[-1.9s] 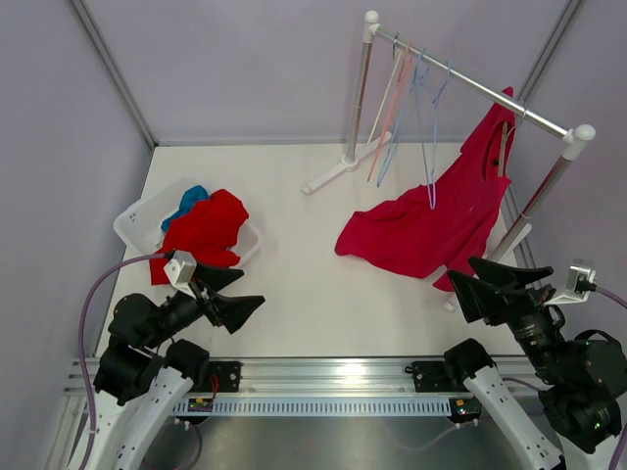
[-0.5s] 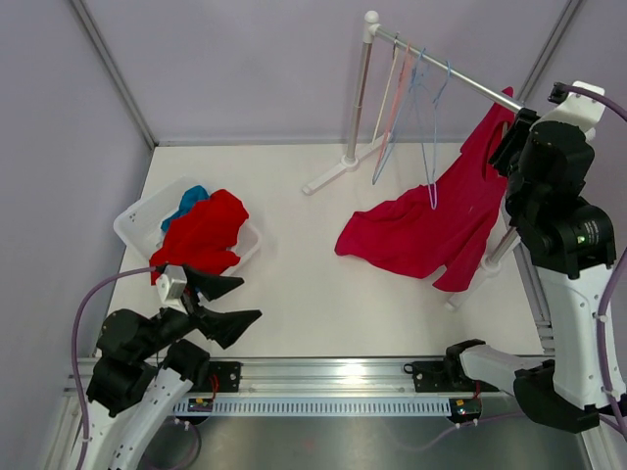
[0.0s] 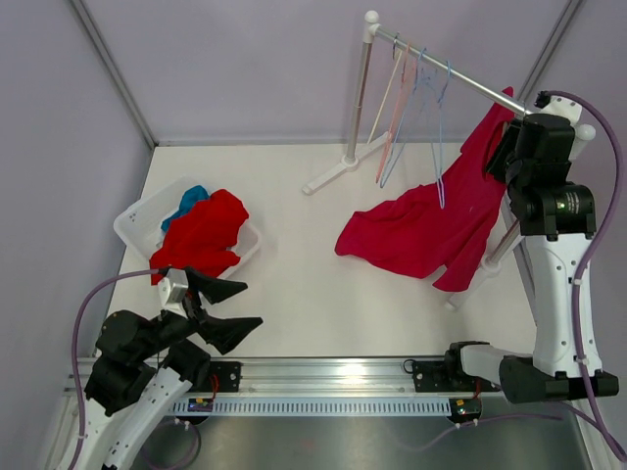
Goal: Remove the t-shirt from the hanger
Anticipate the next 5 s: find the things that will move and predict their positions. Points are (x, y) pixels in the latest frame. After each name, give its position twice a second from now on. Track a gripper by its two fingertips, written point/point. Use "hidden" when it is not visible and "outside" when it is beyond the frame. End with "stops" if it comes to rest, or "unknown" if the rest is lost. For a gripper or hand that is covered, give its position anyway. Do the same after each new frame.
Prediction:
crimson t-shirt: (443, 211) (441, 211) (445, 200) (440, 219) (417, 263) (391, 278) (341, 251) (315, 233) (309, 224) (306, 218) (311, 207)
grey hanger with metal hook: (502, 149) (501, 149) (506, 138) (494, 175) (445, 253) (384, 280) (334, 227) (311, 199) (310, 193) (318, 190) (358, 199)
robot's left gripper: (246, 285)/(261, 317) (247, 286)/(261, 319) (247, 286)/(261, 319) (247, 286)/(261, 319) (248, 283)/(263, 314) (250, 272)/(268, 294) (266, 270)/(280, 290) (299, 283)/(319, 307) (318, 276)/(347, 299) (341, 307)/(342, 307) (318, 319)/(318, 319)
robot's right gripper: (499, 157)/(516, 162) (492, 155)/(497, 157) (499, 143)/(500, 144) (488, 187)/(489, 187) (450, 256)/(450, 256) (393, 287)/(393, 287) (350, 244)/(350, 244) (313, 186)/(314, 185) (315, 192)/(315, 192) (319, 189)/(319, 189) (343, 186)/(343, 186)

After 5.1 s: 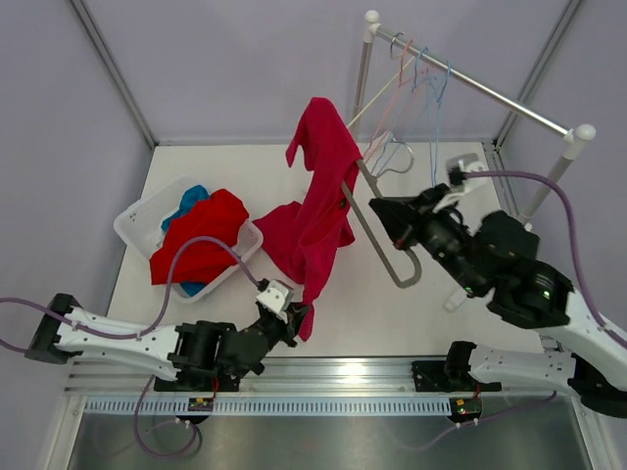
crimson t-shirt: (313, 204) (309, 238) (313, 231) (277, 203) (175, 148) (187, 224) (190, 232) (185, 231) (183, 229) stops
grey hanger with metal hook: (371, 203) (374, 258) (393, 277) (409, 285) (414, 287) (413, 278) (432, 248) (479, 221) (487, 213) (484, 184) (488, 138)
robot's left gripper: (308, 302)/(308, 303) (302, 215)/(317, 220) (312, 200)/(312, 200) (243, 123)/(244, 123) (120, 66)/(120, 65) (145, 199)/(146, 198) (151, 240)/(177, 215) (146, 224)/(178, 208) (218, 237)/(246, 248) (252, 275)/(270, 298) (257, 287)/(273, 313)
robot's right gripper: (373, 199)/(373, 199) (370, 262)/(371, 262) (393, 273)/(393, 273) (428, 291)/(428, 291) (426, 290)/(426, 290) (417, 283)/(417, 283) (436, 255)/(436, 255) (481, 223)/(482, 223) (488, 216)/(489, 216) (480, 183)/(480, 183) (490, 136)/(490, 137)

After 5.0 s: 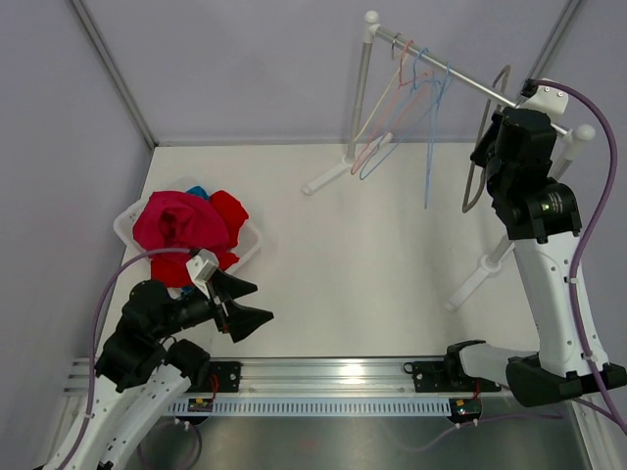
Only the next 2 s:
grey hanger with metal hook: (488, 138) (489, 134) (473, 138) (485, 143) (494, 144)
robot's right gripper: (490, 138)/(491, 138) (492, 134)/(492, 134) (475, 146)/(476, 146) (456, 150)/(490, 164) (453, 224)/(481, 225)

